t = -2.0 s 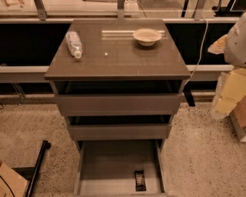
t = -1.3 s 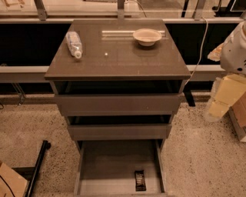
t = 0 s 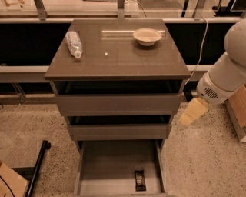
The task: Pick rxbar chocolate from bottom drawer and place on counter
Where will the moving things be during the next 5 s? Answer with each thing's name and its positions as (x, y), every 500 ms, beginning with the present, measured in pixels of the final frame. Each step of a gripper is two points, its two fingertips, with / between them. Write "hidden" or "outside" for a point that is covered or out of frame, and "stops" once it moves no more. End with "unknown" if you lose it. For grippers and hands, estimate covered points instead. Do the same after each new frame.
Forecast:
robot gripper: (181, 125)/(205, 83) (169, 130)/(197, 96) (159, 136)/(187, 109) (157, 138)/(186, 113) (151, 142)/(180, 122) (146, 145)/(175, 131) (143, 148)/(174, 138) (143, 150)/(173, 141) (139, 151)/(168, 146) (135, 152)/(163, 150) (133, 154)/(161, 152)

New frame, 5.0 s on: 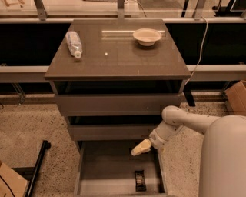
robot gripper: (133, 154)/(161, 152) (130, 153)/(158, 154) (126, 152)/(154, 157) (127, 151)/(154, 159) (127, 154)/(155, 160) (131, 156)/(159, 163) (134, 158)/(159, 167) (132, 160)/(157, 170) (131, 161)/(157, 170) (127, 164)/(153, 171) (121, 169)/(147, 175)

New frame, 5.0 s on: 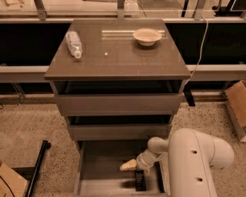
black rxbar chocolate bar: (140, 180) (140, 180) (140, 180) (140, 180) (140, 181) (132, 181) (128, 181) stops
robot gripper: (121, 169)/(147, 175) (120, 170)/(145, 177) (121, 170)/(146, 179) (122, 170)/(147, 179) (124, 173)/(146, 180) (128, 177)/(138, 181) (131, 179)/(133, 181) (131, 179)/(133, 181) (133, 178)/(135, 180) (135, 171)/(136, 173) (133, 170)/(135, 172)

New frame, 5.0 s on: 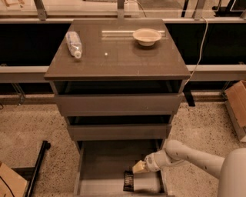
black rxbar chocolate bar: (129, 181) (129, 181) (129, 181) (129, 181) (129, 181) (129, 181) (129, 181) (126, 181) (122, 181) (120, 181) (120, 181)
robot gripper: (133, 170)/(135, 172) (129, 171)/(133, 172) (118, 172)/(131, 174) (111, 171)/(134, 173) (109, 172)/(134, 176) (108, 175)/(133, 179) (110, 175)/(134, 180) (113, 178)/(129, 182) (116, 180)/(124, 183) (119, 182)/(121, 184) (119, 182)/(121, 184)

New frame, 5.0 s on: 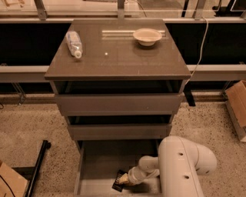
black rxbar chocolate bar: (120, 181) (121, 182) (123, 178) (124, 172) (126, 169) (135, 167) (146, 164) (155, 154) (155, 130) (148, 103) (131, 77)
robot gripper: (119, 182)/(121, 184) (121, 182)/(123, 184) (125, 178)/(127, 180) (128, 173)/(129, 175) (131, 170)/(132, 172) (140, 168)/(142, 171) (152, 165)/(153, 167) (161, 155)/(163, 157) (162, 131)/(163, 134) (154, 103)/(156, 106) (138, 77)/(140, 80)

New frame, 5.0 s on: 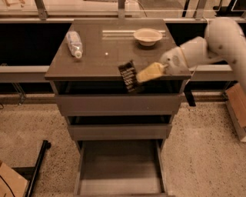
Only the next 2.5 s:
black rxbar chocolate bar: (131, 77) (123, 62) (118, 57) (108, 51) (106, 52) (105, 54)
robot gripper: (138, 77)/(140, 80) (130, 62)/(131, 64) (124, 57)/(126, 59) (114, 53)/(116, 55) (111, 52)/(114, 55) (110, 52)/(115, 57)

